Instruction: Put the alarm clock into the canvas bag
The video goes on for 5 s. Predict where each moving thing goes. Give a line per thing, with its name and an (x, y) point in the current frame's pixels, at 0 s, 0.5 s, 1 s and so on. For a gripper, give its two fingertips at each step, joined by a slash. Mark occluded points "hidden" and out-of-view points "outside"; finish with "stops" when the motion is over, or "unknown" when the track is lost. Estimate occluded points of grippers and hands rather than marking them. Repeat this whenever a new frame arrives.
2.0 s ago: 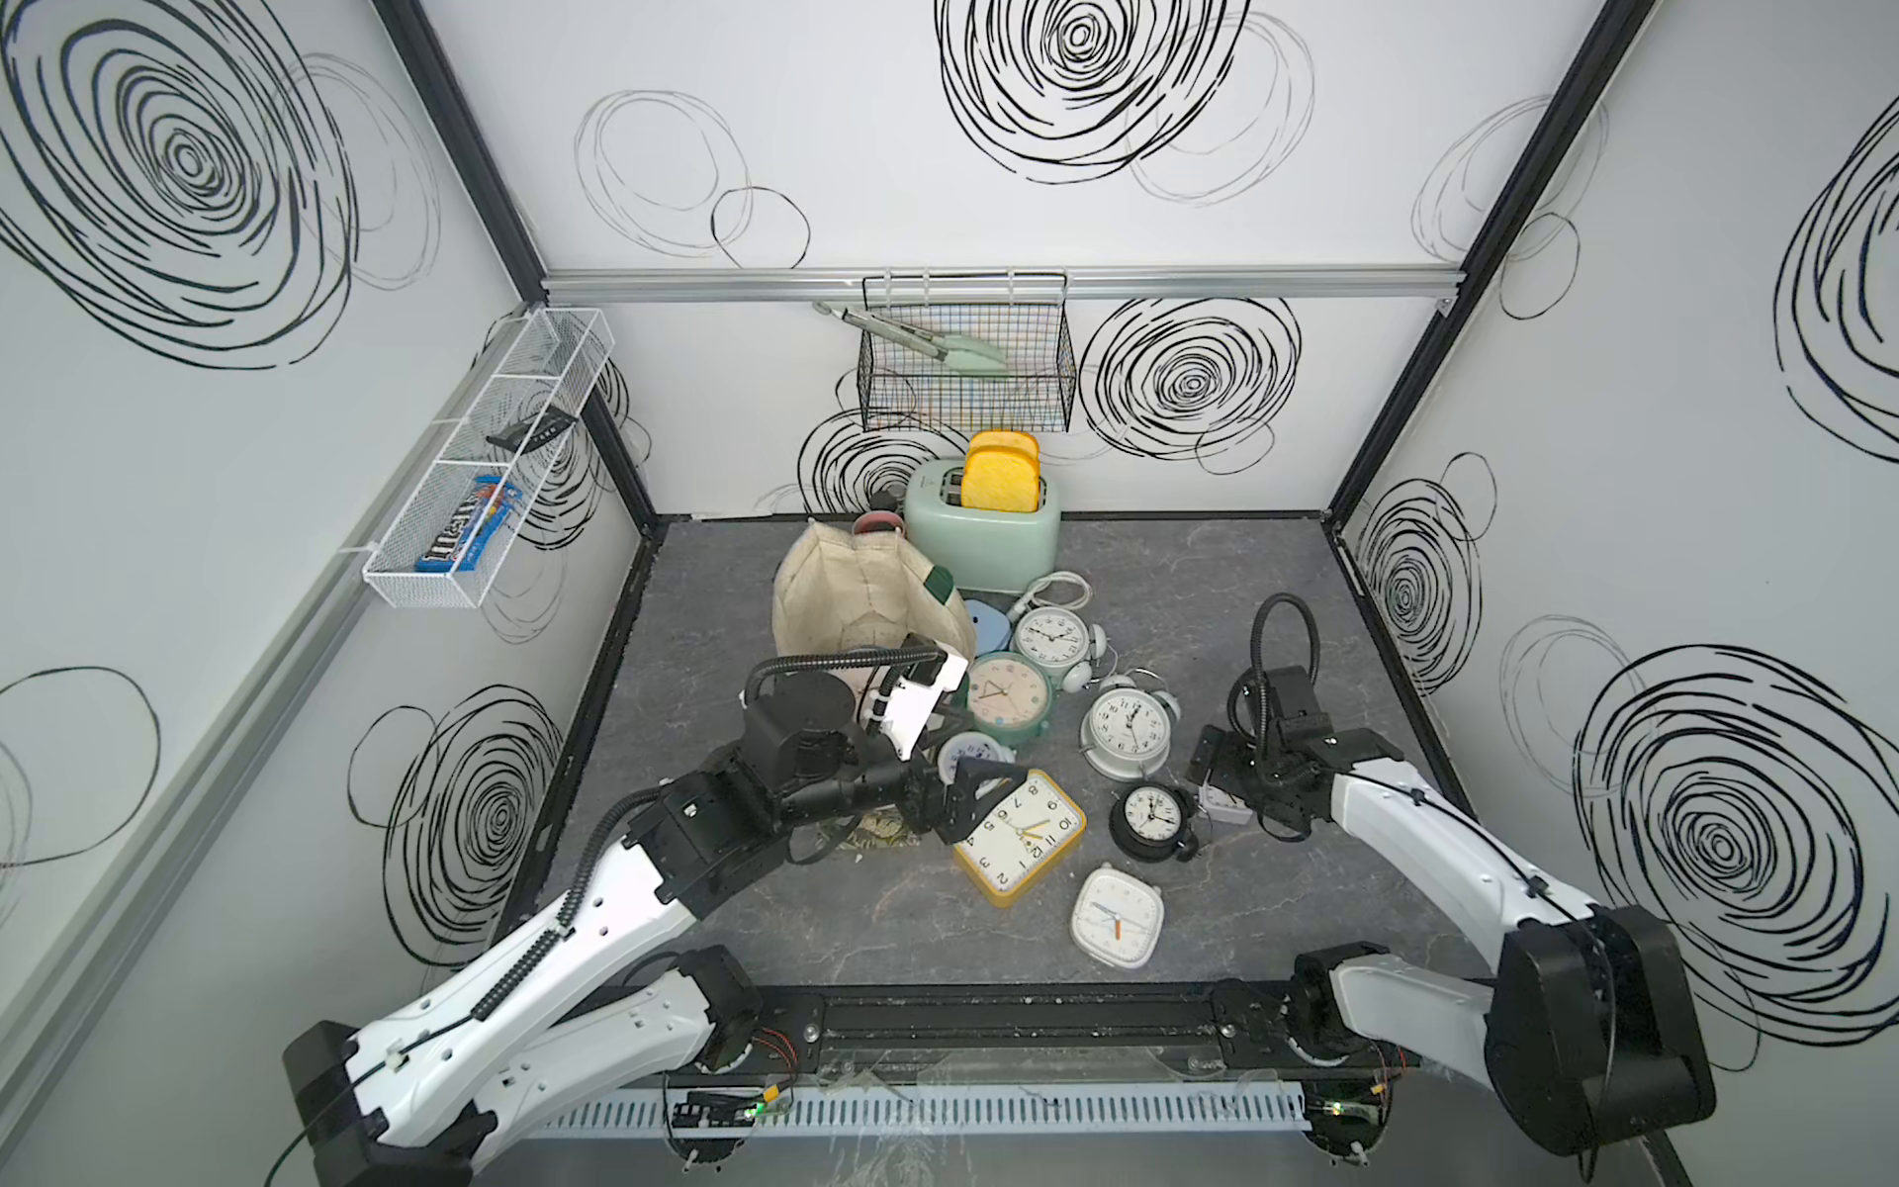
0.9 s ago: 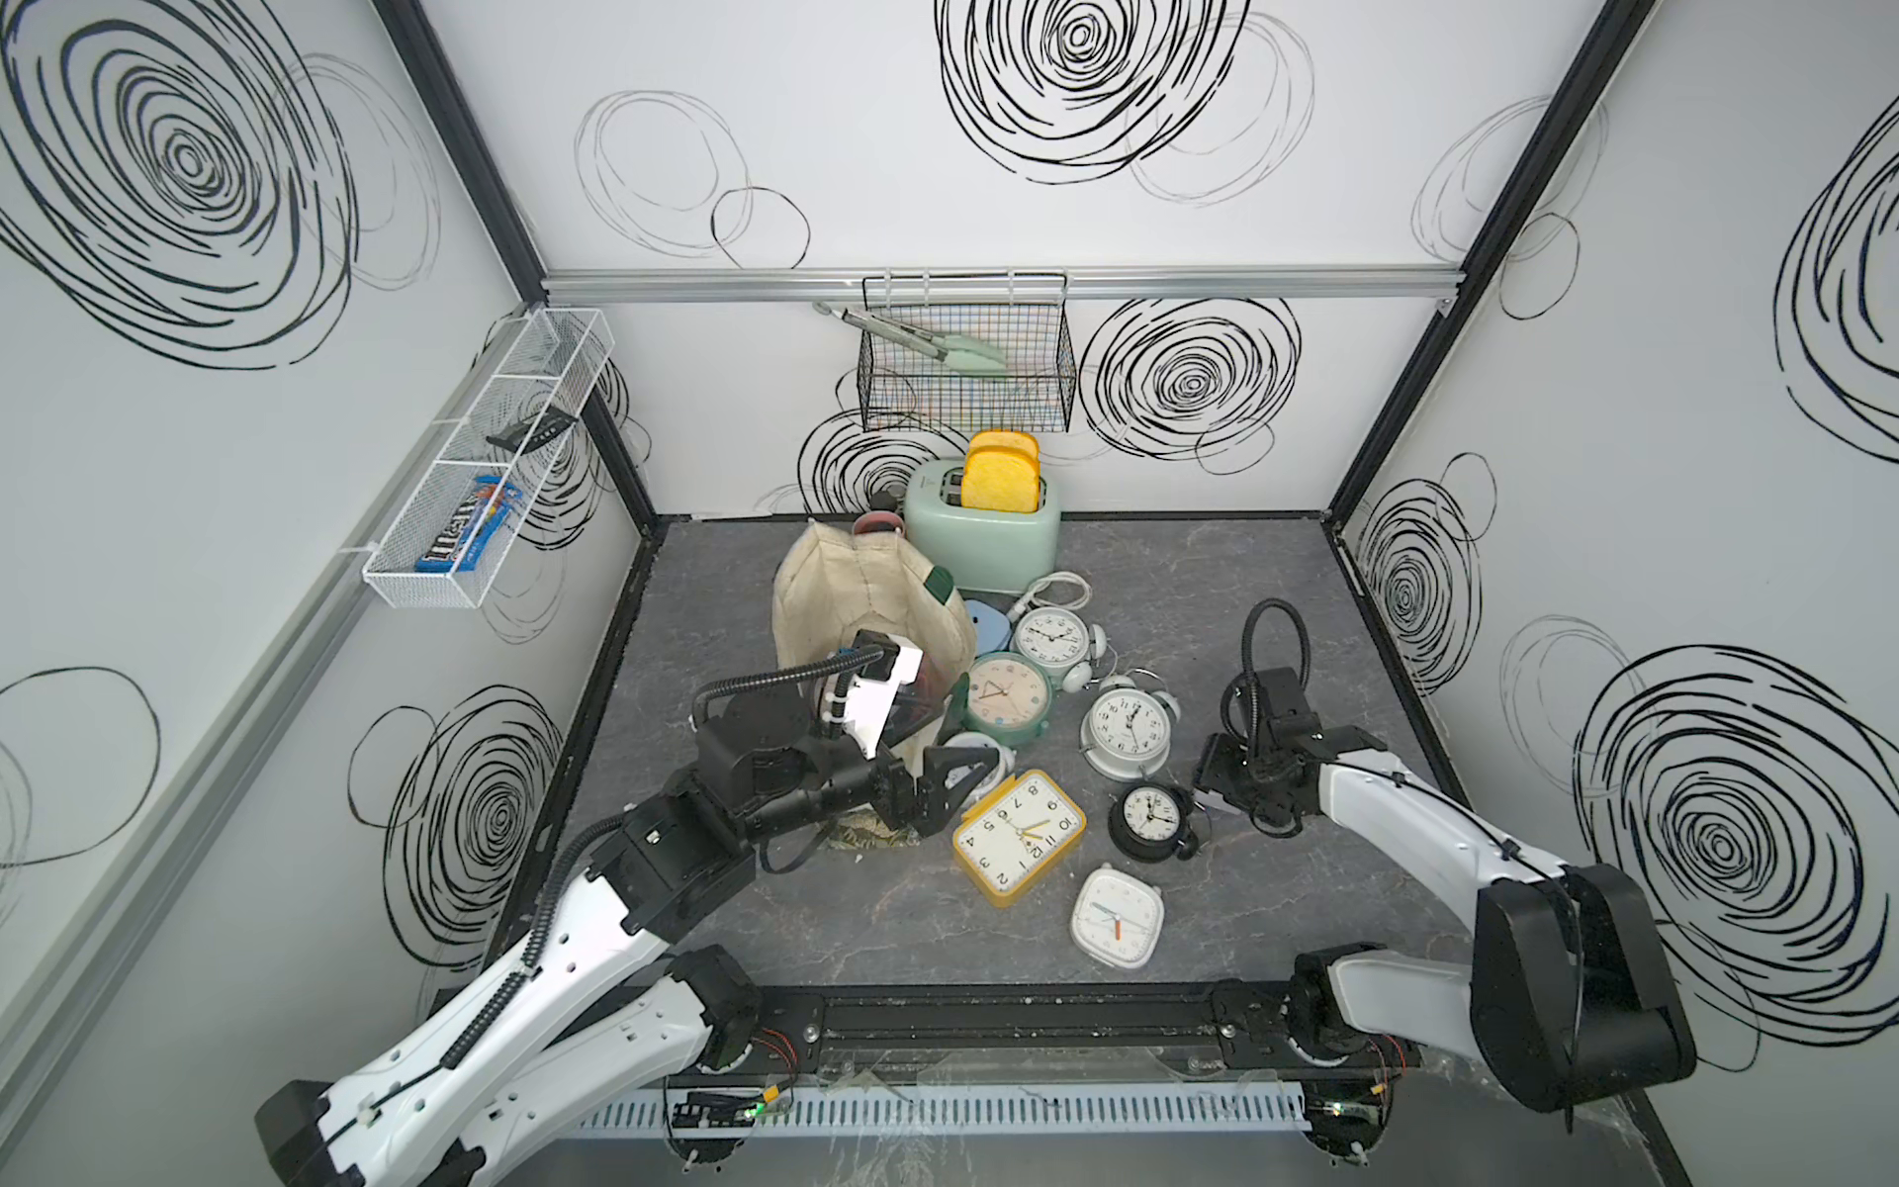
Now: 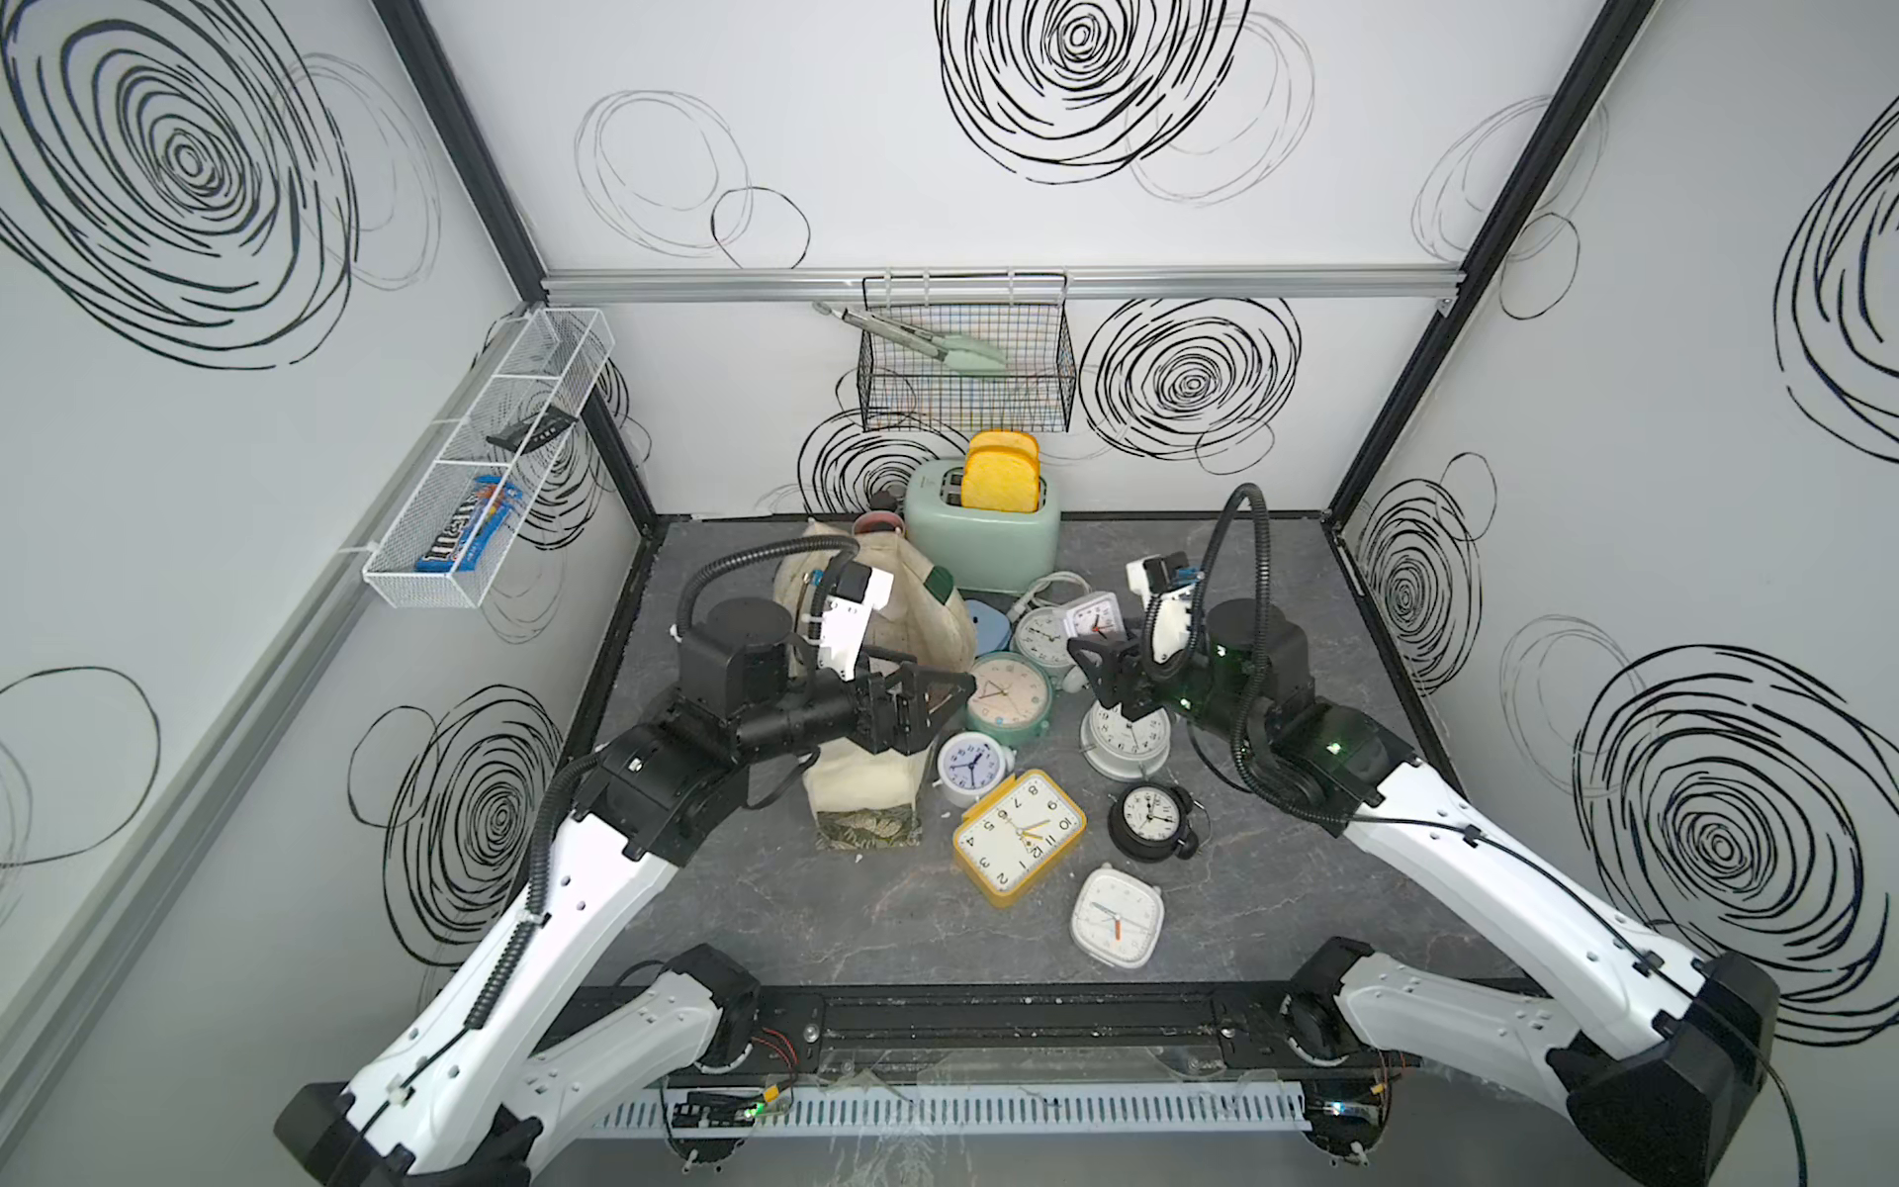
small lilac square alarm clock: (1092, 620) (1036, 641) (1027, 671) (1027, 671) (1024, 665) (879, 631) hidden hidden hidden hidden hidden
left gripper: (976, 683)/(946, 721) (961, 614)/(938, 650) (1032, 659)/(1012, 680) (1030, 662)/(1015, 677) (1021, 647)/(1006, 665) (890, 621)/(877, 641) (891, 628)/(880, 652) (913, 640)/(903, 667) (942, 664)/(928, 698) (1040, 840)/(1013, 866) (1101, 914)/(1083, 938)
right gripper: (1071, 641)/(1104, 641) (1021, 677)/(1053, 659) (1006, 697)/(1041, 680) (1006, 697)/(1041, 680) (1003, 703)/(1059, 671) (1053, 688)/(1106, 694) (1077, 719)/(1119, 741) (1097, 757)/(1126, 792) (1113, 795)/(1132, 827) (1130, 822)/(1155, 805) (1130, 881)/(1157, 849)

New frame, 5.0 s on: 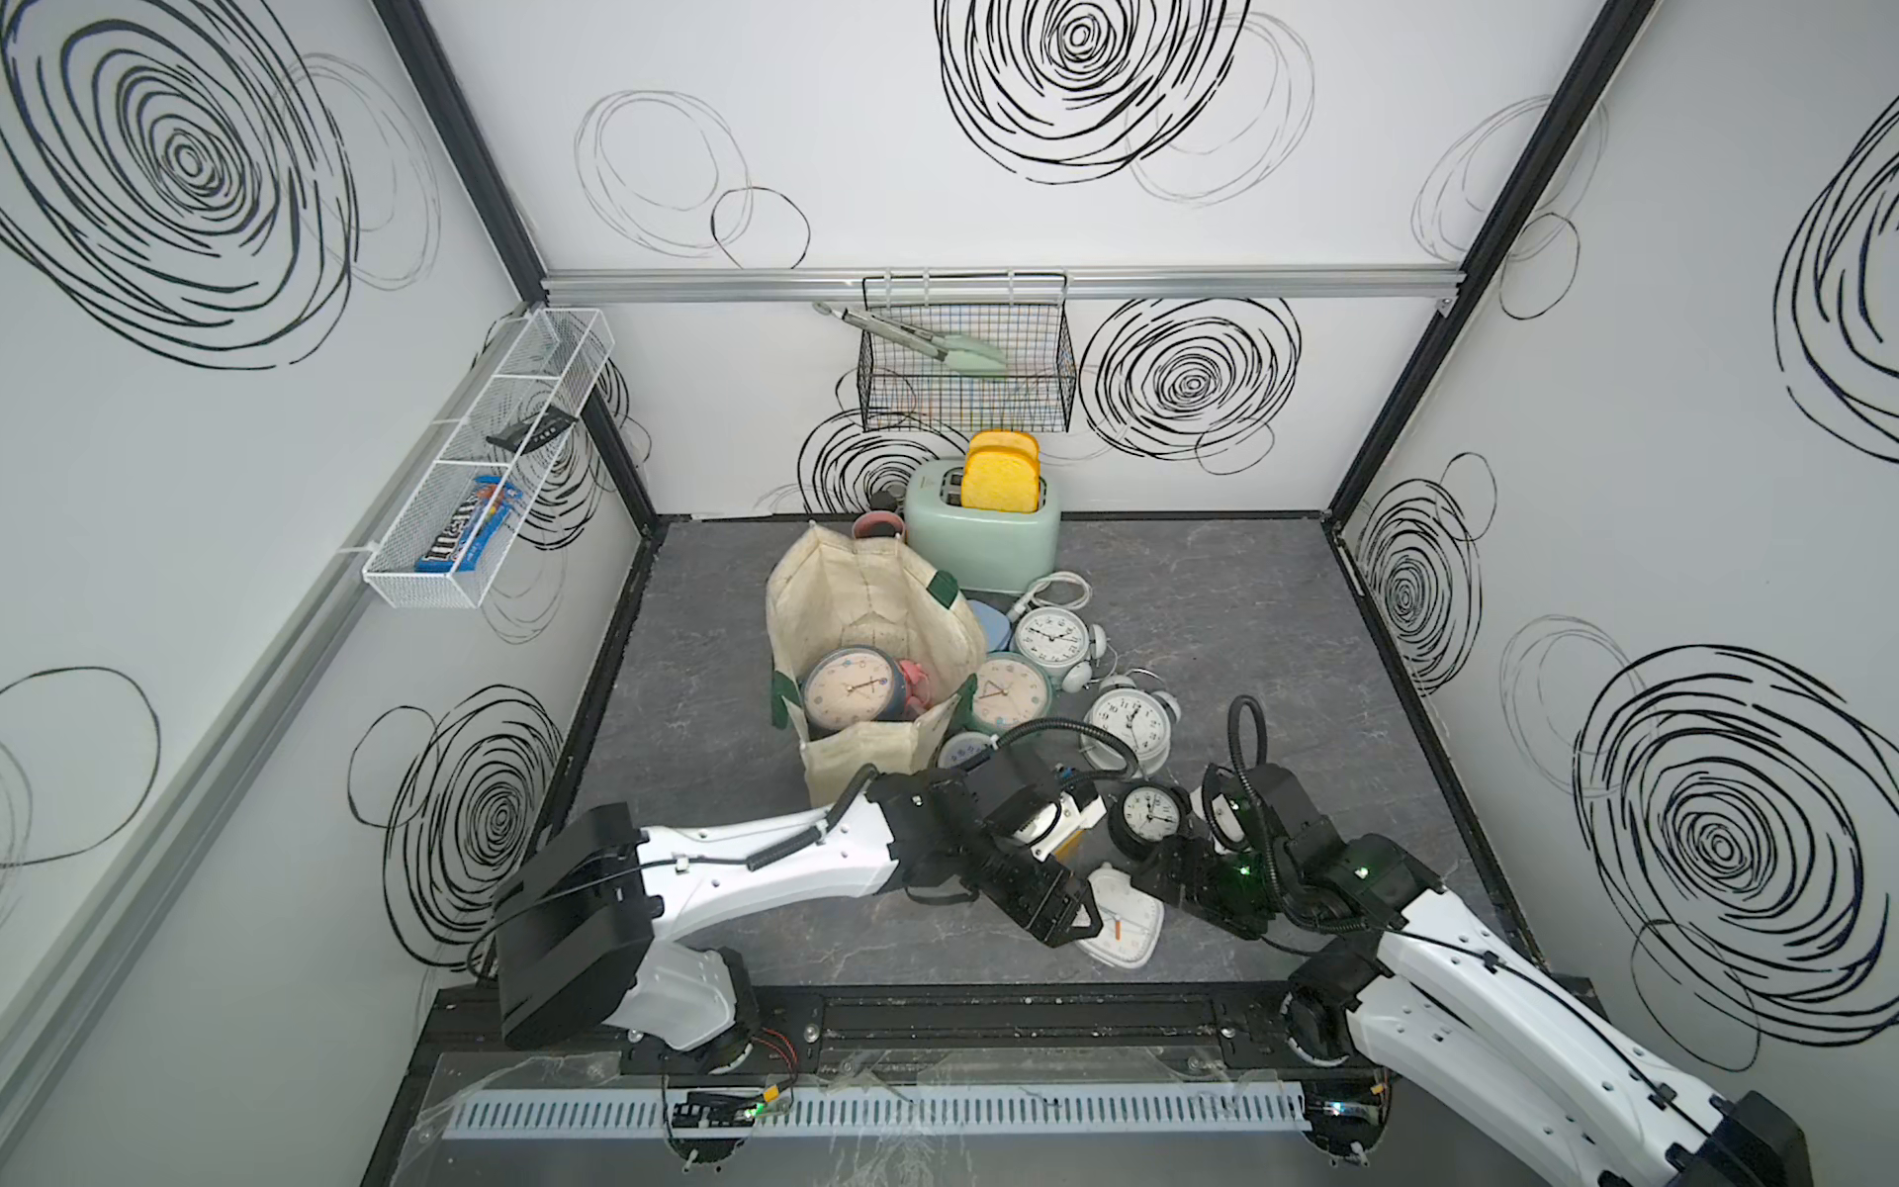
white square alarm clock: (1116, 917) (1116, 917) (1113, 914) (1107, 905) (1105, 892) (1101, 840) (1109, 741) (1117, 697) stops
left gripper: (1101, 914)/(1083, 938) (1098, 917)/(1083, 938) (1098, 908)/(1083, 926) (1095, 896)/(1080, 911) (1102, 883)/(1086, 900) (1107, 834)/(1083, 861) (1037, 699)/(1001, 732) (1026, 663)/(987, 694) (1053, 623)/(1014, 650) (1096, 655)/(1064, 680) (1101, 665)/(1074, 684)
right gripper: (1130, 881)/(1157, 849) (1119, 899)/(1148, 869) (1113, 896)/(1139, 872) (1110, 887)/(1134, 872) (1108, 874)/(1132, 865) (1104, 831)/(1128, 837) (1117, 738)/(1138, 739) (1127, 697)/(1148, 701) (1138, 682)/(1159, 687) stops

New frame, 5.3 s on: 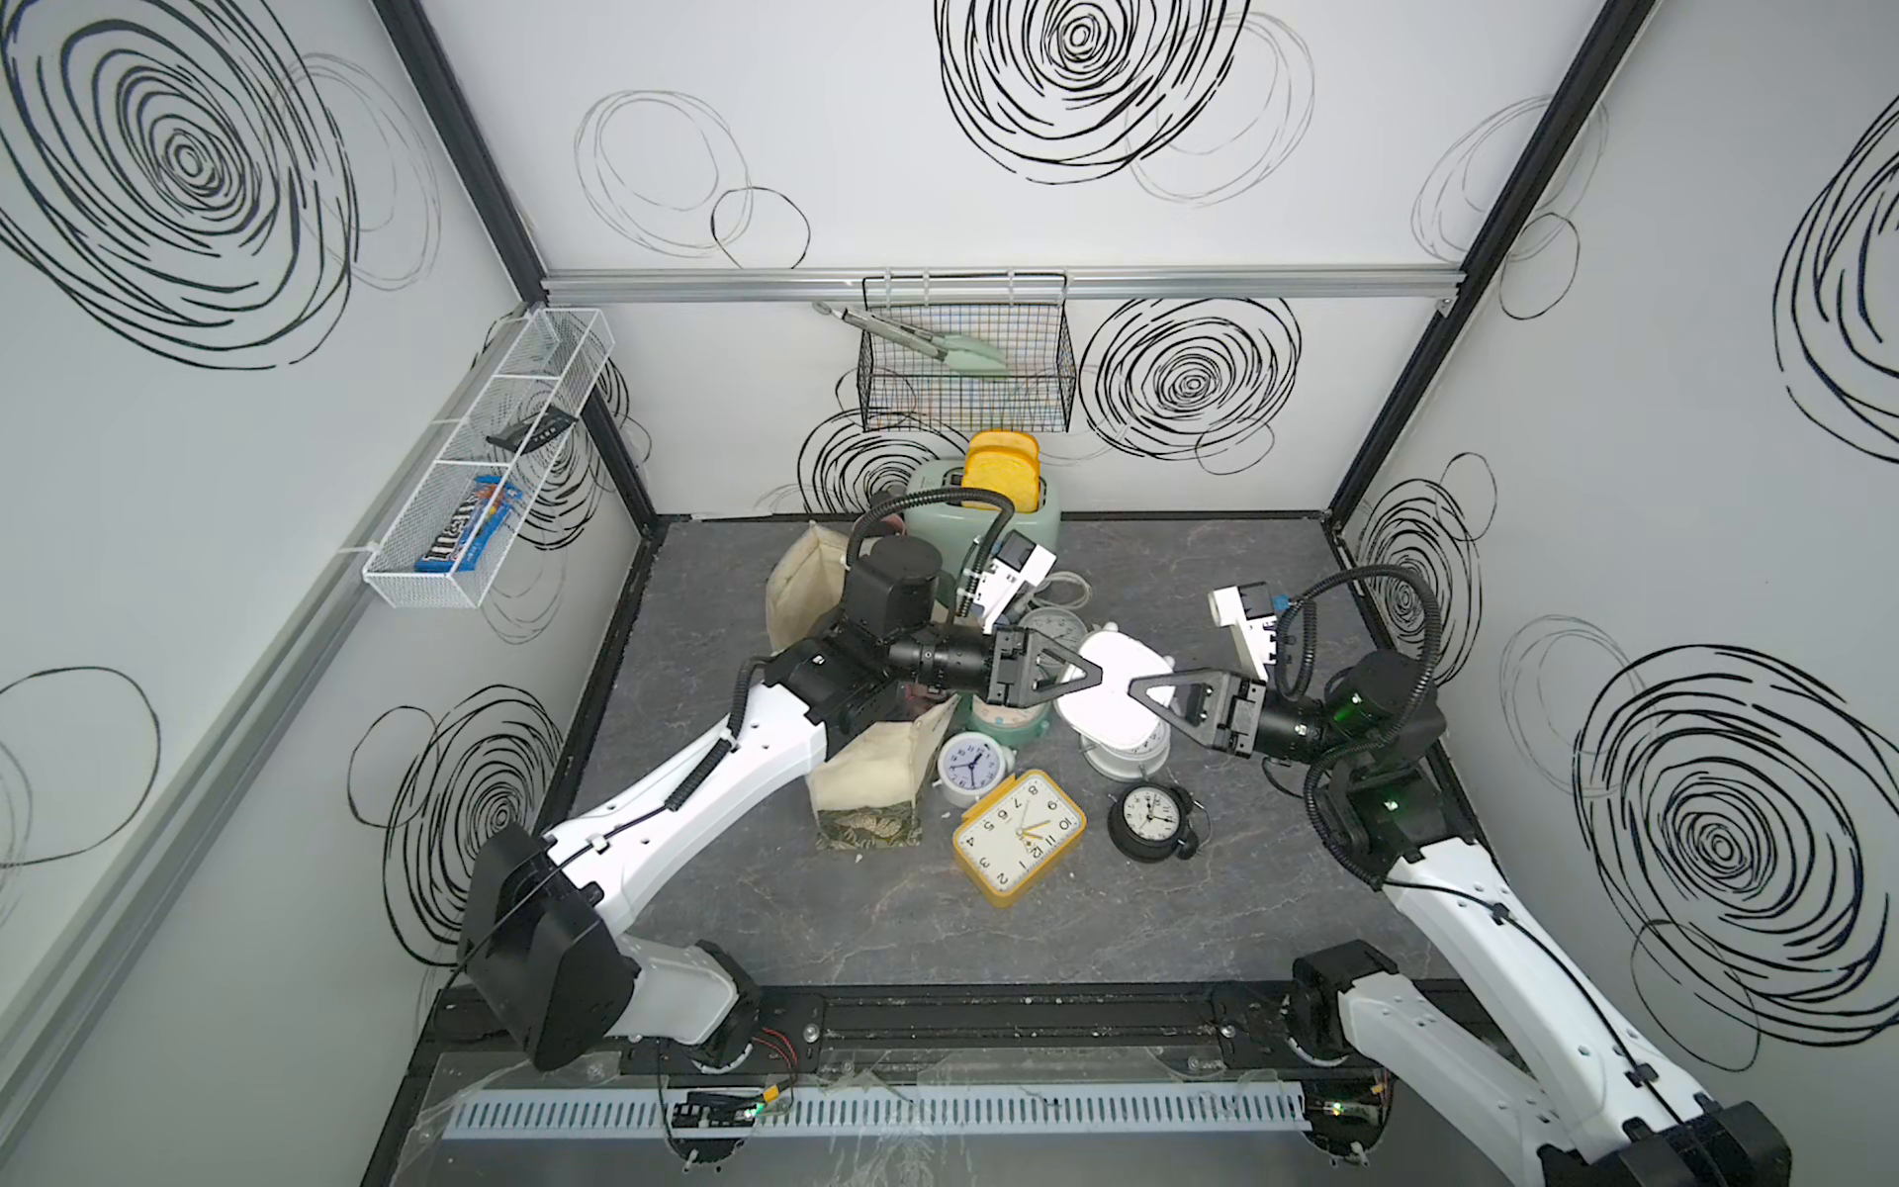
white square alarm clock: (1113, 688) (1003, 639) (872, 597) (863, 618) stops
left gripper: (1104, 671)/(1080, 685) (998, 629)/(979, 649) (876, 586)/(862, 613) (875, 595)/(859, 621) (878, 578)/(860, 609) (901, 570)/(883, 608) (982, 692)/(950, 737) (994, 775)/(958, 816) stops
right gripper: (1128, 685)/(1148, 691) (1112, 700)/(1139, 684) (1100, 704)/(1133, 689) (1112, 723)/(1144, 706) (1129, 741)/(1151, 734) (1140, 735)/(1150, 758) (1141, 755)/(1156, 788) (1123, 780)/(1136, 823) (1125, 782)/(1138, 825) (1118, 786)/(1135, 826) (1102, 786)/(1121, 828)

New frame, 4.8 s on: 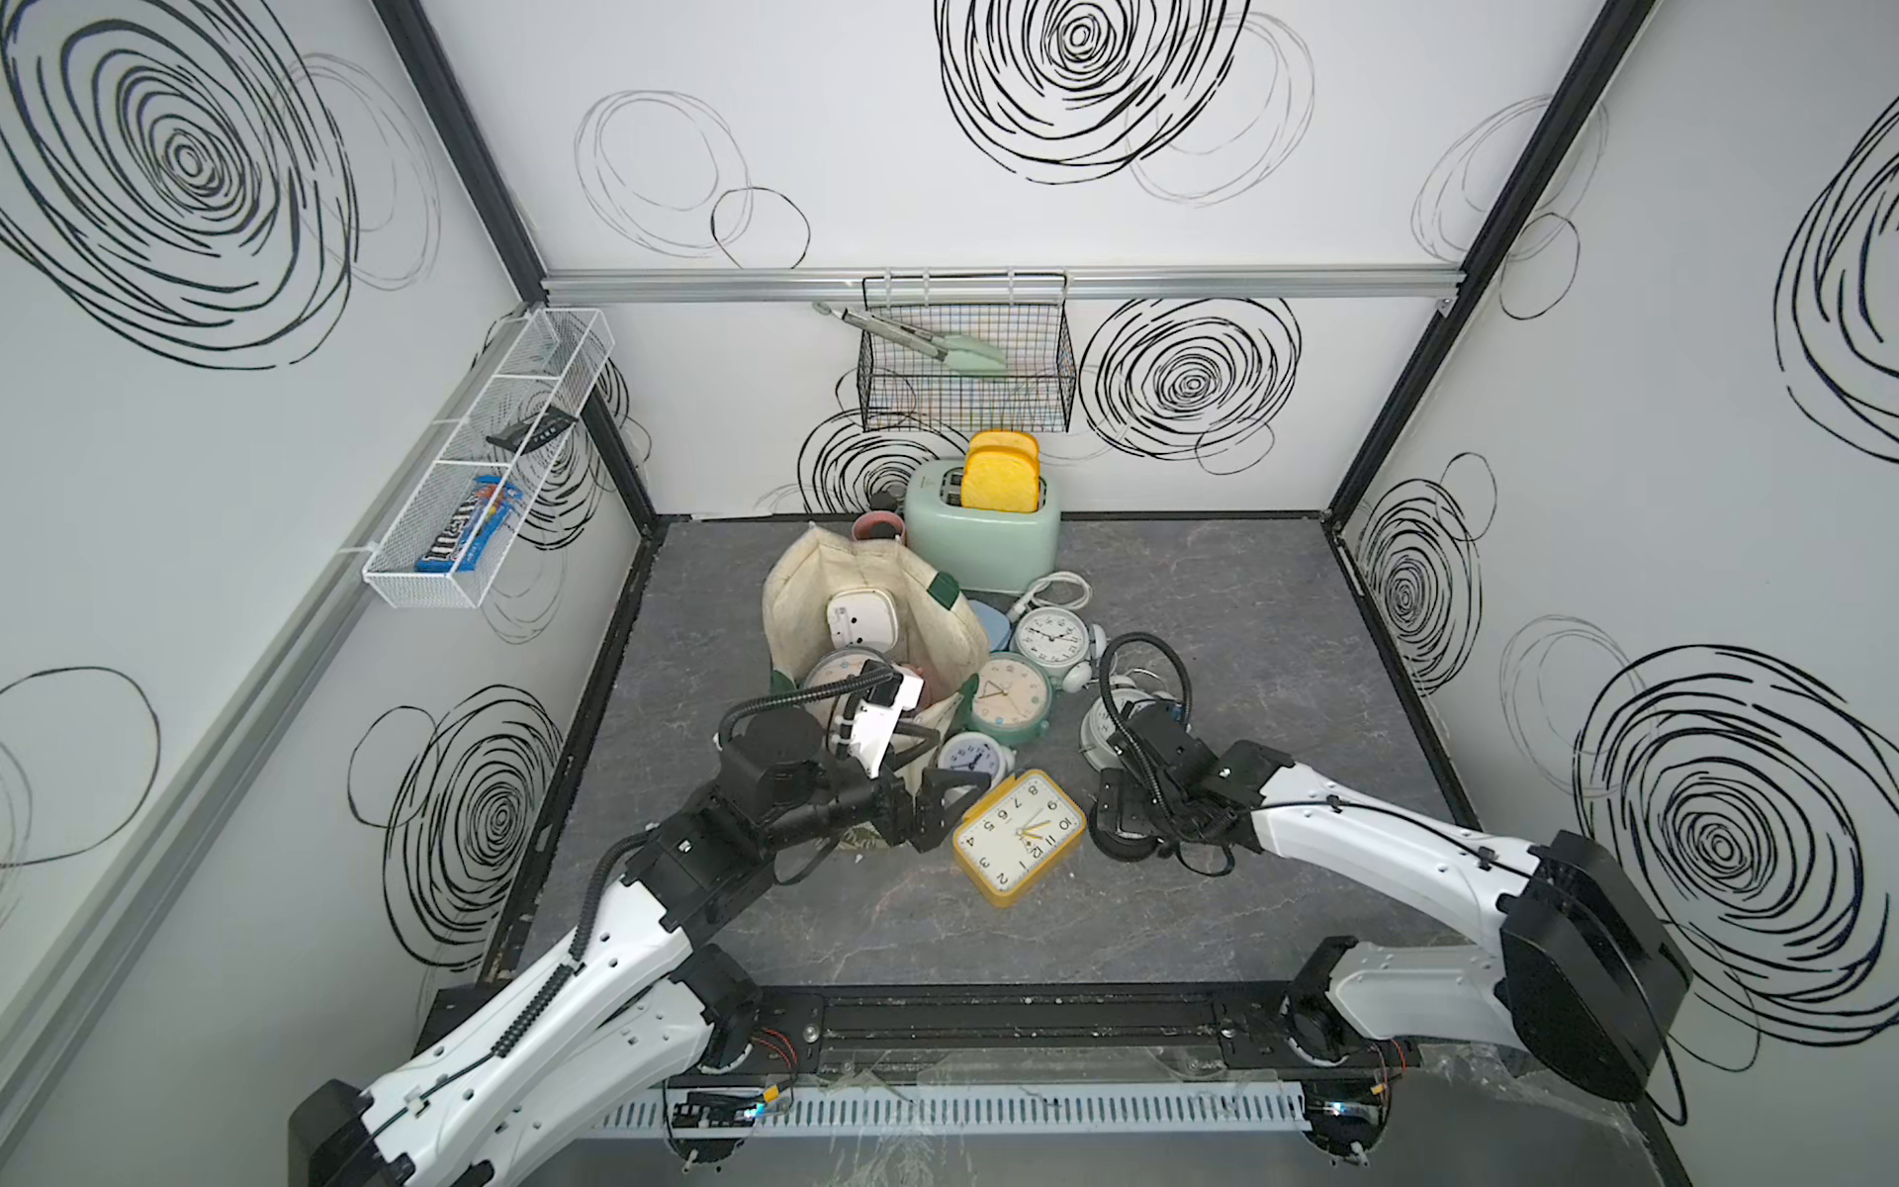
black round alarm clock: (1130, 816) (1130, 816) (1130, 815) (1125, 791) (1106, 713) (1090, 718) (1095, 715) (1013, 667) (931, 619) (891, 603) (900, 624)
left gripper: (991, 777)/(955, 819) (991, 777)/(955, 819) (991, 777)/(955, 819) (996, 765)/(960, 807) (1019, 721)/(981, 762) (1081, 715)/(1048, 748) (1090, 712)/(1058, 745) (1013, 665)/(987, 697) (937, 618)/(916, 649) (898, 595)/(880, 625) (902, 597)/(884, 629)
right gripper: (1104, 786)/(1122, 828) (1098, 786)/(1119, 828) (1096, 789)/(1119, 824) (1093, 775)/(1119, 799) (1073, 735)/(1118, 719) (1060, 757)/(1117, 736) (1068, 754)/(1131, 738) (1071, 756)/(1133, 726) (1073, 758)/(1135, 713) stops

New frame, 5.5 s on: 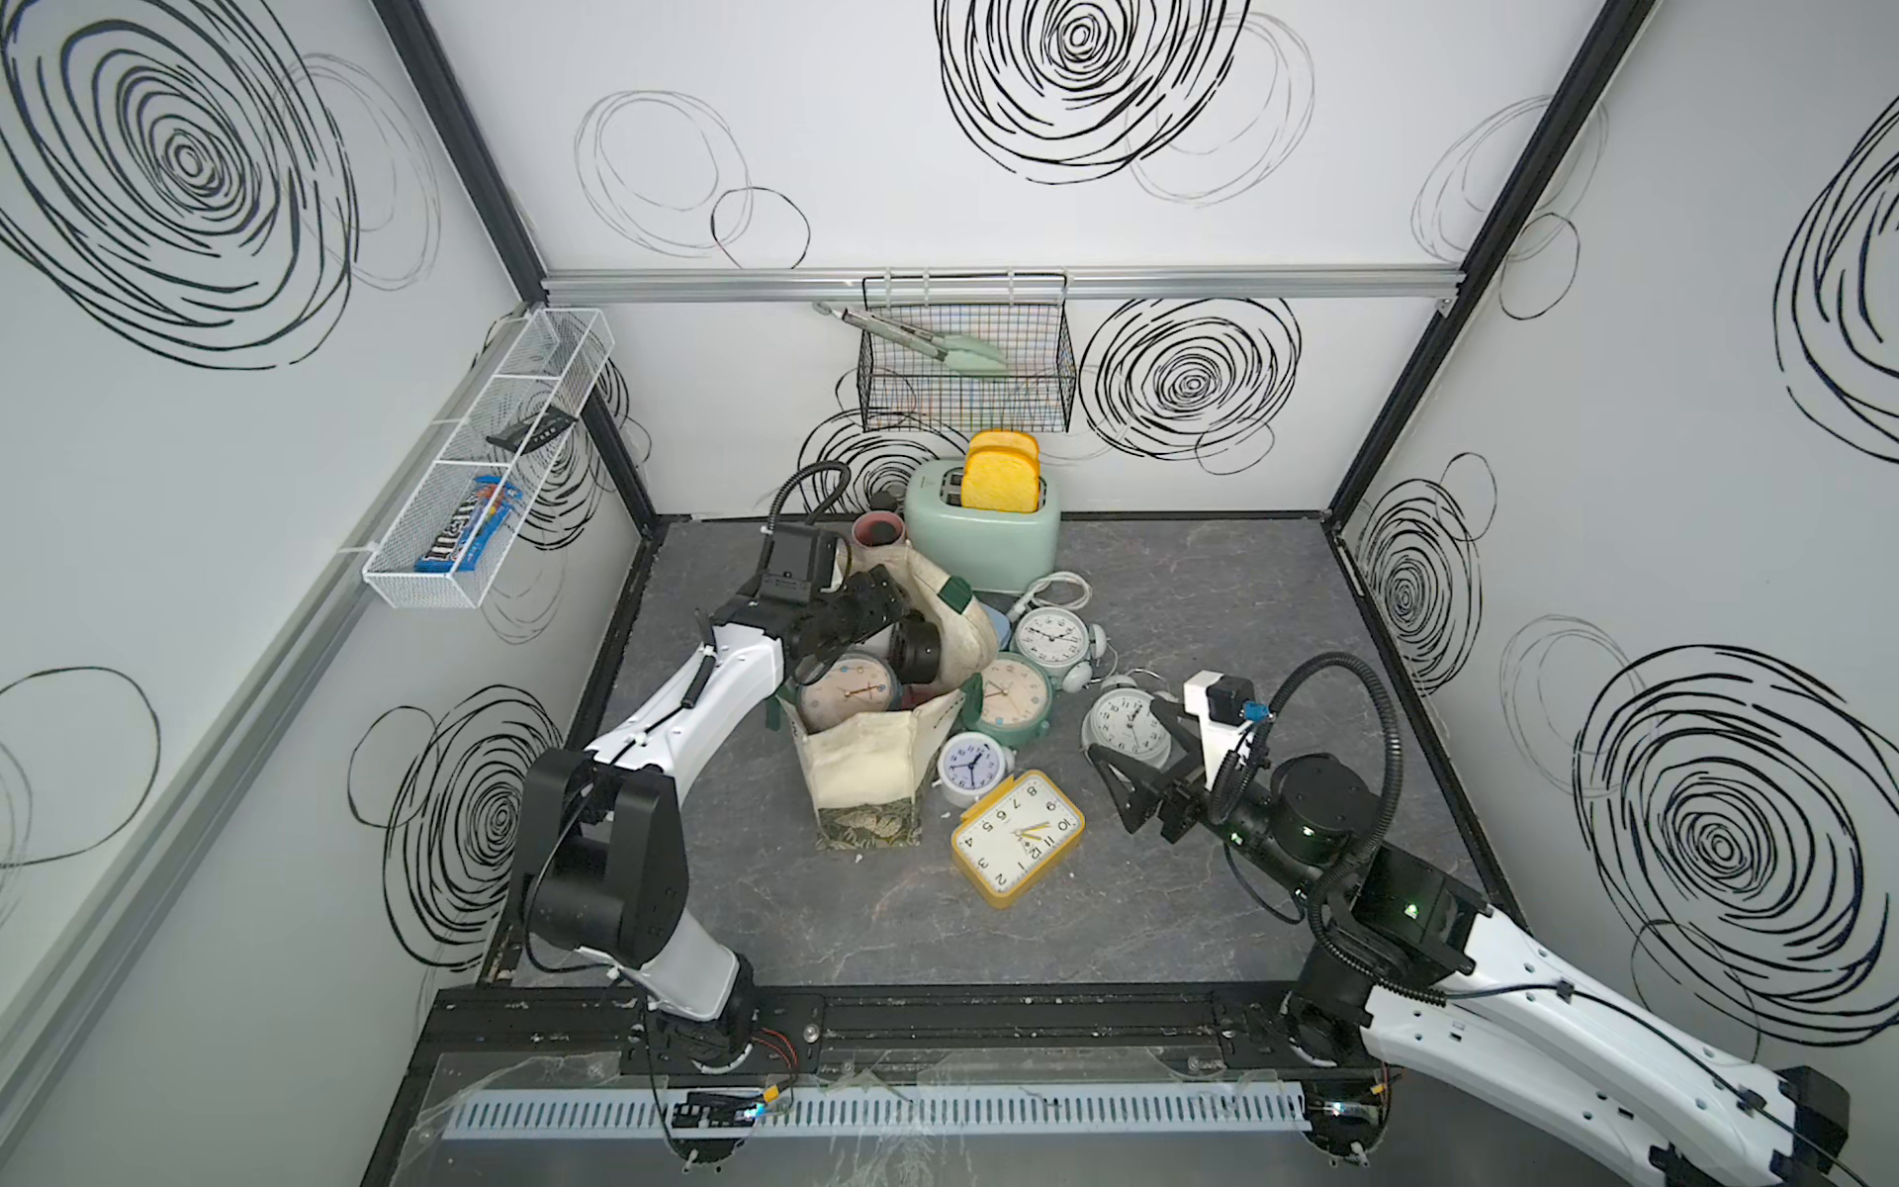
white twin-bell alarm clock: (1128, 727) (1128, 727) (1128, 727) (1128, 727) (1128, 727) (1128, 727) (1118, 722) (1116, 703) (1129, 677) (1109, 644) (1095, 604)
left gripper: (905, 599)/(887, 632) (890, 562)/(875, 607) (955, 691)/(927, 738) (973, 780)/(938, 823) (985, 807)/(946, 849) (985, 807)/(946, 849) (982, 804)/(946, 845) (977, 799)/(942, 842) (981, 786)/(945, 833) (993, 739)/(951, 791) (987, 647)/(944, 686)
right gripper: (1089, 748)/(1151, 703) (1106, 716)/(1149, 723) (1122, 690)/(1136, 733) (1144, 657)/(1156, 691) (1145, 663)/(1160, 692) (1143, 669)/(1158, 694) (1141, 671)/(1152, 691) (1136, 664)/(1146, 683) (1138, 643)/(1151, 660) (1135, 611)/(1150, 622) (1129, 571)/(1144, 580)

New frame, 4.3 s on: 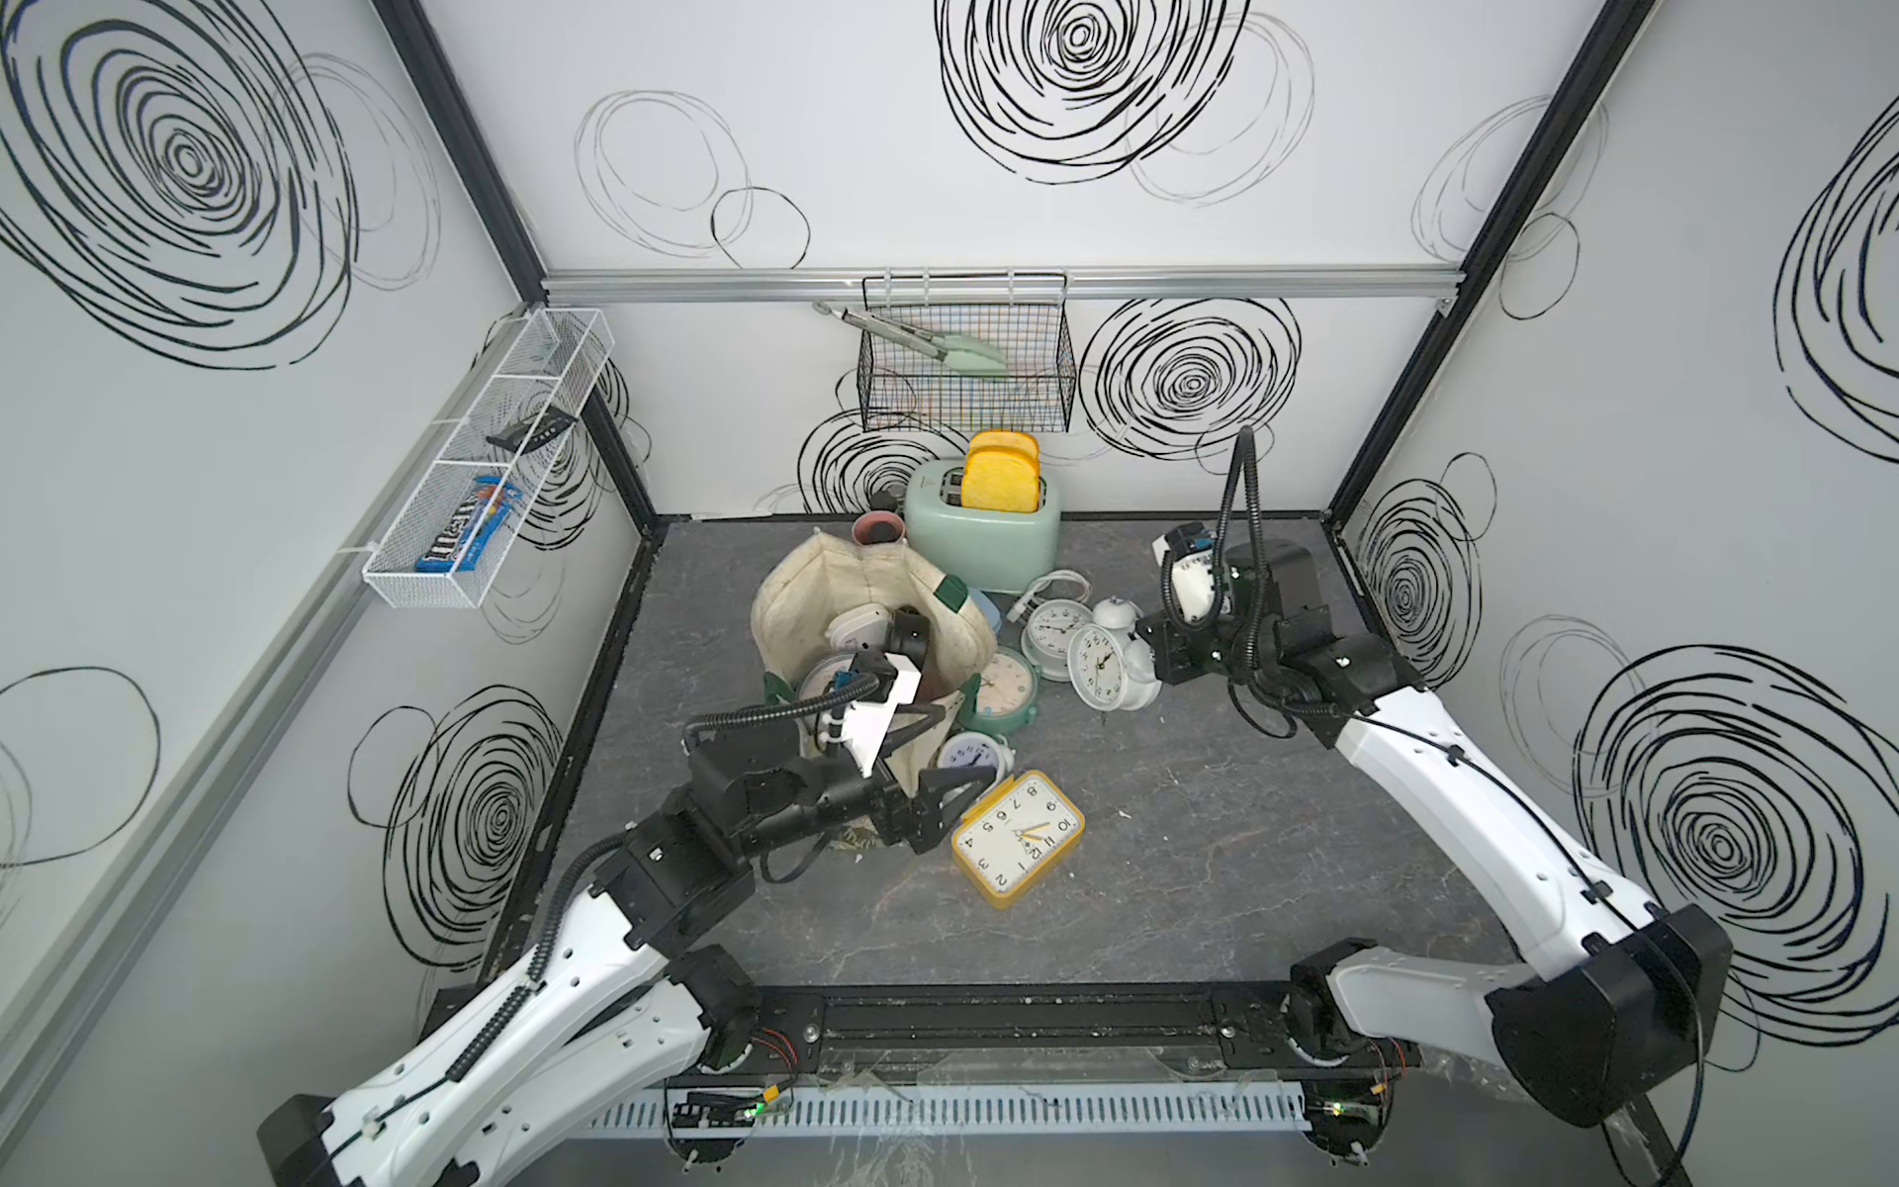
white twin-bell alarm clock: (1113, 659) (1100, 614) (1083, 599) (1054, 626) (1035, 639) (1025, 644) (1026, 631) (1014, 609) (999, 585) (938, 515) (877, 592)
left gripper: (994, 772)/(953, 822) (992, 673)/(947, 728) (967, 617)/(935, 570) (967, 609)/(953, 554) (990, 634)/(997, 573) (997, 641)/(1000, 583) (1005, 638)/(1002, 587) (994, 617)/(990, 572) (981, 594)/(975, 554) (946, 519)/(924, 534) (894, 587)/(876, 613)
right gripper: (1136, 626)/(1151, 638) (1131, 582)/(1146, 591) (1122, 561)/(1136, 570) (1098, 582)/(1113, 585) (1074, 592)/(1089, 593) (1066, 593)/(1081, 591) (1068, 581)/(1085, 573) (1091, 558)/(1117, 535) (1118, 534)/(1152, 495) (1127, 554)/(1173, 528) (1092, 607)/(1142, 583)

